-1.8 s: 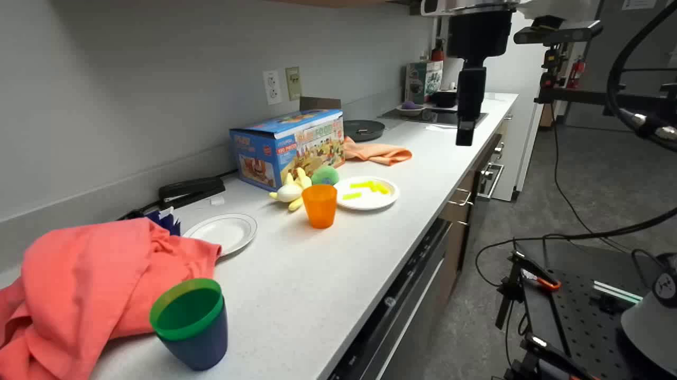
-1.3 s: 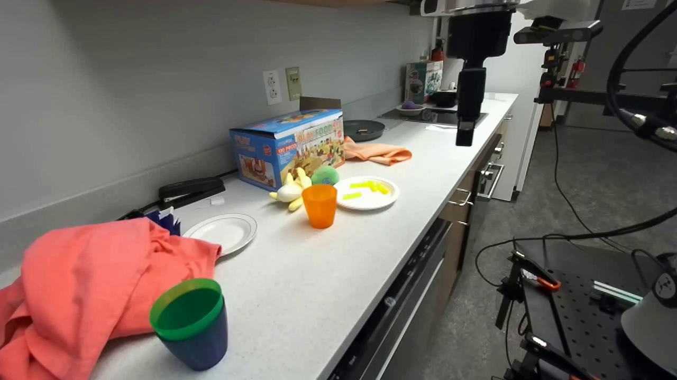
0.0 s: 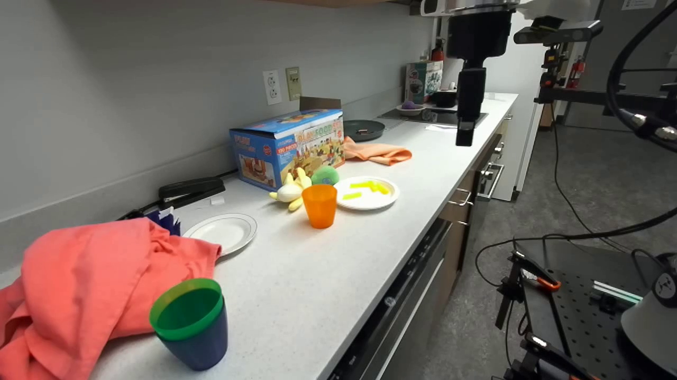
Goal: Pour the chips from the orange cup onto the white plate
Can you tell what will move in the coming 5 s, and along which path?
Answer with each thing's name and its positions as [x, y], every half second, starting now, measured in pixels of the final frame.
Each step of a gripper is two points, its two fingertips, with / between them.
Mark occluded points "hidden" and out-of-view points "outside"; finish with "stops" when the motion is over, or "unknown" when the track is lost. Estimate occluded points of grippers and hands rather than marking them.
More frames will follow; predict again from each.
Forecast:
orange cup: [319, 206] [319, 206] [319, 206] [319, 206] [319, 206] [319, 206] [319, 206] [319, 206] [319, 206] [316, 208] [305, 211]
gripper: [463, 127]/[462, 144] [460, 126]/[458, 143] [415, 126]/[407, 144] [375, 140]/[363, 159] [376, 140]/[364, 159] [370, 144]/[357, 163] [345, 159]/[327, 173] [321, 178]/[303, 196] [314, 195]/[297, 215] [307, 207]/[294, 225] [296, 213]/[292, 218]

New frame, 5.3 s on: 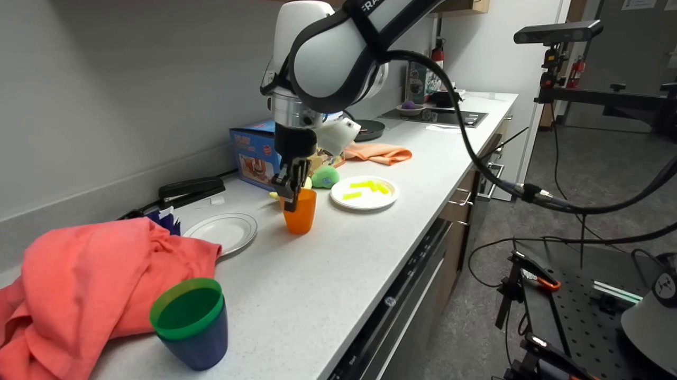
orange cup: [298, 211] [300, 203] [310, 179] [342, 171] [339, 170] stops
gripper: [291, 208]/[290, 209] [290, 197]/[289, 197] [299, 166]/[298, 166] [335, 161]/[334, 160] [332, 157]/[330, 156] stops

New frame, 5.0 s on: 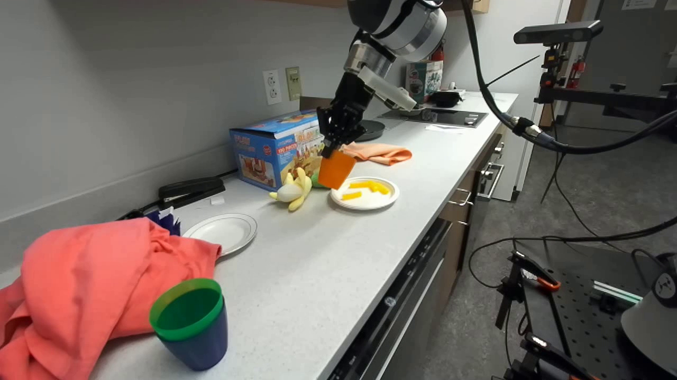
orange cup: [335, 169] [340, 170] [350, 165] [352, 157] [346, 154] [345, 147] [348, 146] [351, 146] [350, 150] [346, 171] [344, 193]
gripper: [328, 158]/[326, 157] [331, 162]/[329, 162] [345, 152]/[343, 151] [346, 147]/[344, 146] [339, 149]/[338, 147] [342, 138]/[341, 137] [348, 135]/[347, 134] [345, 138]/[344, 137] [343, 142]/[342, 141] [336, 163]/[334, 162] [334, 187]/[333, 187]

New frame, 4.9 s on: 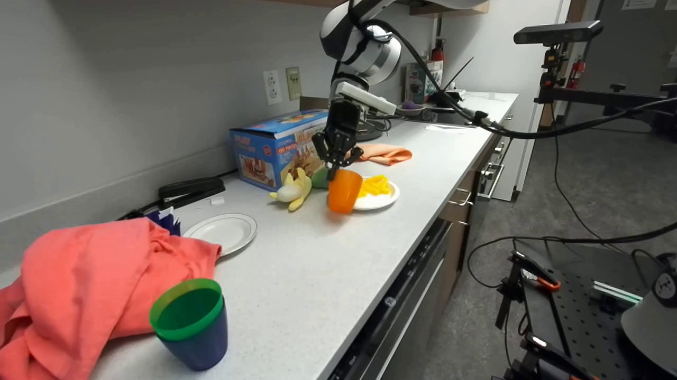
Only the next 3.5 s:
orange cup: [345, 191] [341, 199] stops
gripper: [334, 181]/[333, 181] [332, 193]/[331, 193] [329, 195]/[328, 196] [332, 196]/[331, 197] [334, 197]/[334, 197] [334, 197]/[334, 197] [335, 192]/[330, 198] [337, 176]/[324, 190]

